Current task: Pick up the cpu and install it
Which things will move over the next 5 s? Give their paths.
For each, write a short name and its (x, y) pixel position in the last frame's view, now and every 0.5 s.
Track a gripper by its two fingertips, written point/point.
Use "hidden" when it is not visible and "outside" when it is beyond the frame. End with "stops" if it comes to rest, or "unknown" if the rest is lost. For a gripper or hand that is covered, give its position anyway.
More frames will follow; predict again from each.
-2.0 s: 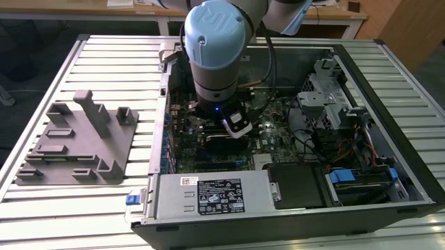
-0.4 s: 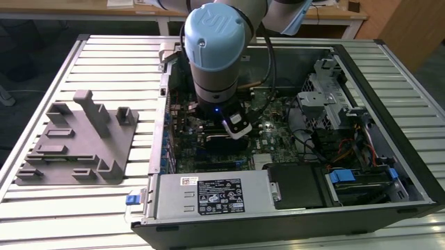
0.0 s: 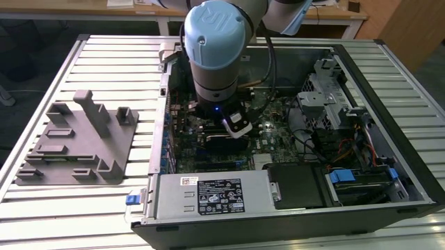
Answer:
gripper: (217, 121)/(217, 121) (217, 119)/(217, 119) (217, 116)/(217, 116) (217, 117)/(217, 117) (218, 118)/(218, 118) (222, 118)/(222, 118) (226, 117)/(225, 117) (228, 116)/(228, 116) (231, 114)/(231, 114) (233, 112)/(233, 112) (234, 110)/(234, 110)

